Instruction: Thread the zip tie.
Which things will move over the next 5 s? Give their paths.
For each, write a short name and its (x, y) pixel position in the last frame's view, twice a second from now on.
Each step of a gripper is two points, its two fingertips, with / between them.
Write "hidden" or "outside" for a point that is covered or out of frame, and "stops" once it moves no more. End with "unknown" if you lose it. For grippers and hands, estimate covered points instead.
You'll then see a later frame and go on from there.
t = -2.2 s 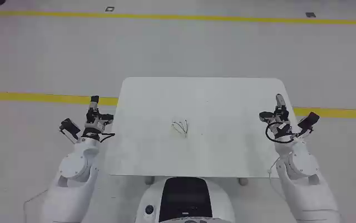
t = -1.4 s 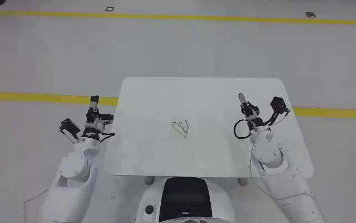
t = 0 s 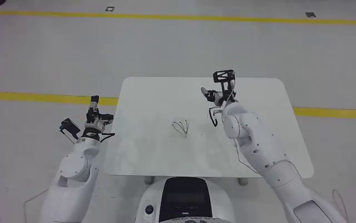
robot's right gripper: (199, 90)/(229, 86) (185, 102)/(213, 92) (177, 114)/(201, 99) (173, 127)/(195, 109) (169, 135)/(187, 115) (167, 136)/(185, 116) (166, 137)/(184, 116) (172, 131)/(182, 121) (179, 130)/(179, 129) (181, 133)/(181, 133) (178, 135)/(181, 131)

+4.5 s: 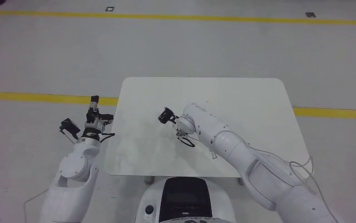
robot's left gripper: (108, 116)/(95, 96) (108, 116)/(95, 96) (108, 116)/(95, 96) (108, 116)/(95, 96) (108, 116)/(95, 96) (108, 116)/(95, 96) (108, 116)/(95, 96) (108, 116)/(95, 96) (108, 116)/(95, 96) (108, 116)/(95, 96) (121, 123)/(109, 102)
robot's right gripper: (181, 133)/(181, 133) (178, 135)/(181, 131) (178, 133)/(182, 129) (178, 132)/(182, 129) (179, 133)/(183, 129) (180, 129)/(180, 129) (180, 126)/(180, 125) (182, 124)/(182, 124) (174, 120)/(174, 120) (162, 113)/(162, 113) (172, 110)/(172, 109)

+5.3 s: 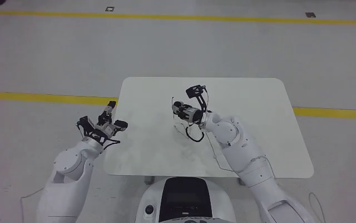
black zip tie: (173, 108) (171, 108) (172, 106) (174, 105) (176, 102) (173, 101) (168, 102) (165, 101) (164, 100) stops
robot's left gripper: (124, 123)/(112, 101) (134, 126)/(127, 108) (133, 120)/(128, 109) (122, 112)/(137, 111) (118, 106)/(151, 119) (118, 104)/(152, 118) (128, 98)/(154, 118) (132, 92)/(152, 114) (136, 91)/(154, 115) (139, 91)/(155, 114) (142, 90)/(156, 114)
robot's right gripper: (172, 107)/(172, 107) (170, 108)/(170, 108) (170, 107)/(170, 107) (174, 104)/(174, 104) (176, 101)/(176, 101) (174, 101)/(174, 101) (167, 101)/(167, 101) (165, 99)/(165, 99) stops

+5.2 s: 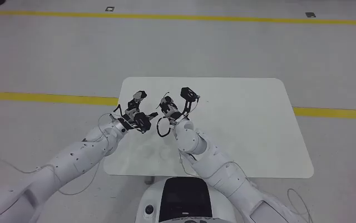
robot's left gripper: (142, 90)/(157, 114) (142, 90)/(157, 114) (142, 90)/(157, 113) (149, 95)/(157, 108) (151, 96)/(158, 109) (152, 98)/(157, 108) (153, 99)/(157, 105) (155, 102)/(156, 104) (156, 103)/(156, 104) (154, 103)/(155, 104) (152, 103)/(153, 103)
robot's right gripper: (162, 99)/(162, 99) (162, 98)/(163, 98) (166, 98)/(166, 98) (163, 98)/(163, 98) (162, 99)/(163, 99) (159, 100)/(159, 100) (159, 100)/(159, 100) (160, 100)/(160, 100) (159, 100)/(159, 101) (159, 94)/(174, 106) (161, 95)/(177, 109)

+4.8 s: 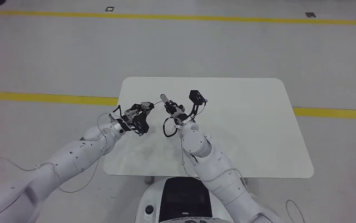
black zip tie: (160, 102) (157, 101) (150, 101) (149, 106) (149, 113) stops
robot's left gripper: (153, 103)/(153, 103) (150, 102)/(150, 102) (145, 101)/(145, 101) (145, 105)/(145, 105) (144, 112)/(144, 112) (142, 115)/(142, 115) stops
robot's right gripper: (161, 95)/(177, 109) (166, 94)/(178, 110) (167, 96)/(175, 112) (163, 100)/(171, 117) (161, 102)/(164, 121) (164, 103)/(164, 123) (157, 109)/(156, 120) (157, 109)/(156, 117) (156, 112)/(156, 117) (156, 114)/(155, 118) (156, 115)/(156, 116)

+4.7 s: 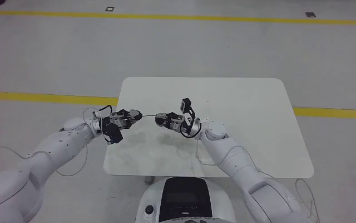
black zip tie: (148, 115) (150, 115) (152, 114) (155, 111) (162, 106) (176, 103) (179, 103) stops
robot's left gripper: (142, 115)/(142, 115) (142, 115)/(142, 115) (135, 103)/(143, 128) (130, 98)/(137, 129) (134, 96)/(142, 128) (147, 98)/(153, 131) (150, 97)/(156, 129) (153, 96)/(164, 125) (155, 99)/(168, 127) (147, 100)/(165, 121) (149, 106)/(166, 126)
robot's right gripper: (156, 115)/(156, 116) (156, 115)/(156, 115) (160, 111)/(160, 111) (165, 107)/(165, 108) (169, 104)/(169, 104) (184, 103)/(184, 103) (187, 101)/(187, 101) stops

